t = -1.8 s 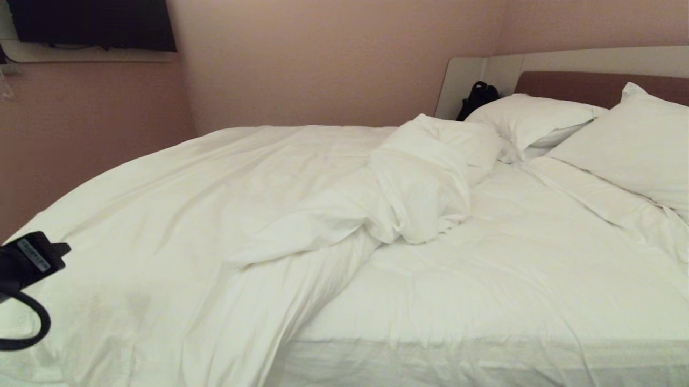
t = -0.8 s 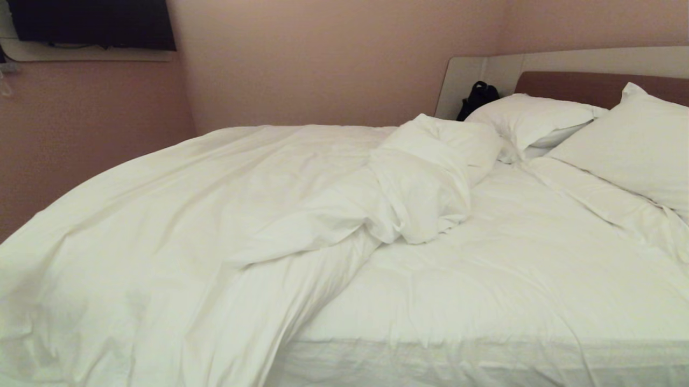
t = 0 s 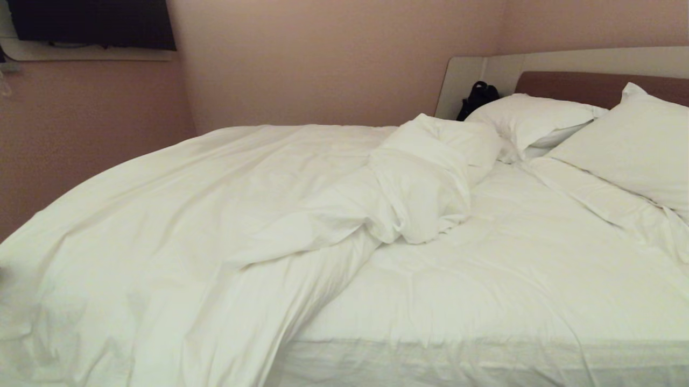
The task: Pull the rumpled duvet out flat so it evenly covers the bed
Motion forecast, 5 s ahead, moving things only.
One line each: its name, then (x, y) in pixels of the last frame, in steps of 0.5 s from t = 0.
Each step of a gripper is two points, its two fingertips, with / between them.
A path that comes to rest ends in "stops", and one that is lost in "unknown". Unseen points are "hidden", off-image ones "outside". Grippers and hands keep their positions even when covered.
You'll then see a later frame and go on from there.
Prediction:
robot's left gripper: outside (2, 276)/(3, 276) outside outside/(4, 281) outside/(31, 290) (17, 299)/(53, 293) (28, 300)/(47, 297) (30, 298)/(32, 297) outside outside outside

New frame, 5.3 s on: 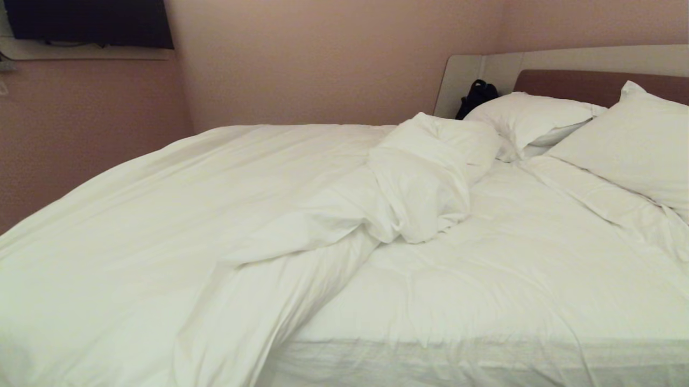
robot's left gripper: outside outside outside outside outside (26, 229)/(37, 215) (79, 243)/(80, 242) (77, 351)/(77, 351) outside outside outside

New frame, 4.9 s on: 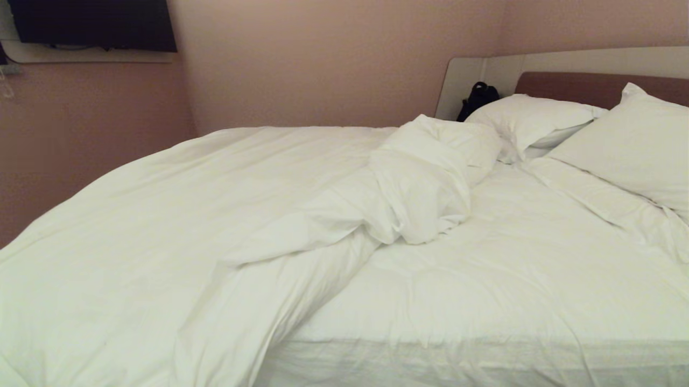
white duvet: (222, 230) (222, 230) (222, 230) (222, 230) (222, 230) (223, 229) (224, 227) (213, 226) (196, 223) (177, 219) (167, 216)

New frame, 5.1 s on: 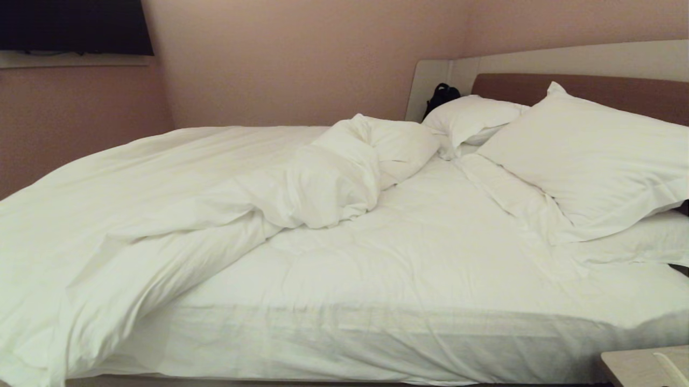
robot's left gripper: outside outside outside (69, 261)/(71, 261) (189, 178)/(190, 177) (243, 182)/(244, 182) (243, 197)/(244, 196) (239, 205)/(255, 198) (234, 211)/(261, 197) stops

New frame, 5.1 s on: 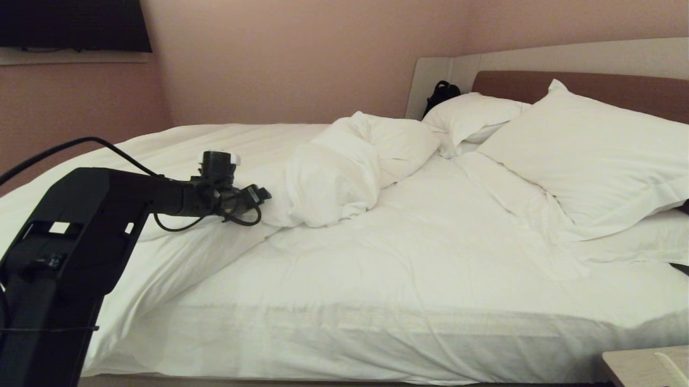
white duvet: (165, 215) (165, 215) (166, 214) (171, 217) (184, 224) (197, 232) (207, 238) (214, 242) (222, 246) (226, 248) (227, 248)
robot's left gripper: (234, 211)/(264, 195) (245, 202)/(250, 199) (247, 197)/(248, 196) (271, 192)/(272, 191) (313, 197)/(314, 196) (351, 219)/(352, 218) (370, 238)/(372, 238) (381, 276)/(383, 275) (379, 287)/(381, 286) (360, 313)/(399, 310) (306, 341)/(367, 348)

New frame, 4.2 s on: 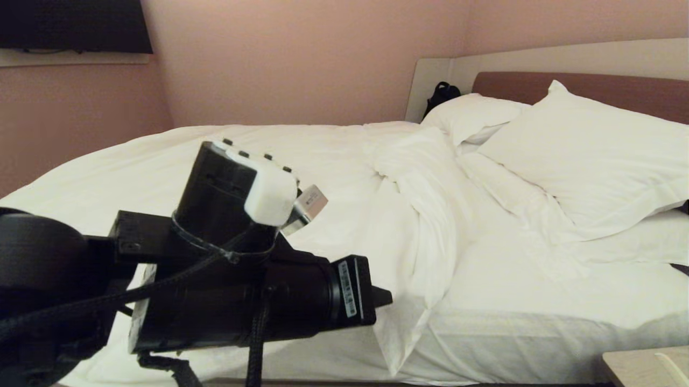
robot's left gripper: (375, 295)/(387, 292) (343, 311)/(392, 307) (280, 356)/(347, 373) (172, 329)/(246, 337) (31, 281)/(88, 275) outside outside outside outside outside outside

